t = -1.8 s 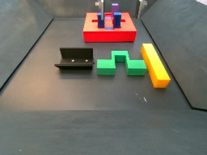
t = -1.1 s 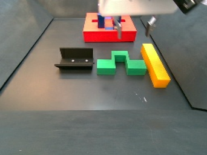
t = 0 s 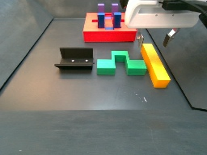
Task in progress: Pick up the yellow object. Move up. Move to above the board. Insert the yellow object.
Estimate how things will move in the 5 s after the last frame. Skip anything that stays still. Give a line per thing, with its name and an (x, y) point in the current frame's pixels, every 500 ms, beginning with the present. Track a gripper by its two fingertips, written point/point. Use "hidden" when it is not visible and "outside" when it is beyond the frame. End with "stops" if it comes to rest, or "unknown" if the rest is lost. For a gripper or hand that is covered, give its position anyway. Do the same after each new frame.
yellow rectangular bar: (155, 65) (155, 65) (155, 65) (155, 65) (155, 65) (155, 65) (155, 65) (155, 65) (157, 65) (159, 65) (161, 61)
gripper: (139, 46)/(163, 46) (140, 51)/(163, 50) (142, 55)/(165, 54) (143, 57)/(166, 56) (143, 59)/(165, 59) (144, 61)/(166, 60) (145, 63)/(168, 62) (146, 64)/(169, 63) (152, 63)/(162, 63) (151, 63)/(161, 63) (152, 61)/(162, 61)

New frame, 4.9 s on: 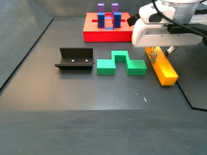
yellow rectangular bar: (161, 62) (164, 56) (166, 50) (177, 32) hidden hidden hidden hidden hidden hidden (104, 1)
gripper: (152, 61)/(163, 61) (154, 62)/(165, 61) (157, 49)/(168, 49) (173, 6)/(187, 6) outside outside outside outside outside outside outside

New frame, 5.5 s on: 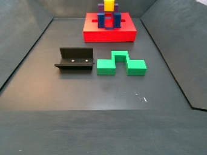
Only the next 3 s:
yellow rectangular bar: (109, 2) (110, 6) (110, 6) (109, 8) (109, 12) (109, 16) (109, 18)
gripper: (104, 1)/(113, 1) (105, 5)/(113, 5) (104, 5)/(112, 5) (103, 6)/(111, 6) (104, 11)/(112, 11) (105, 15)/(112, 15) (104, 18)/(112, 17)

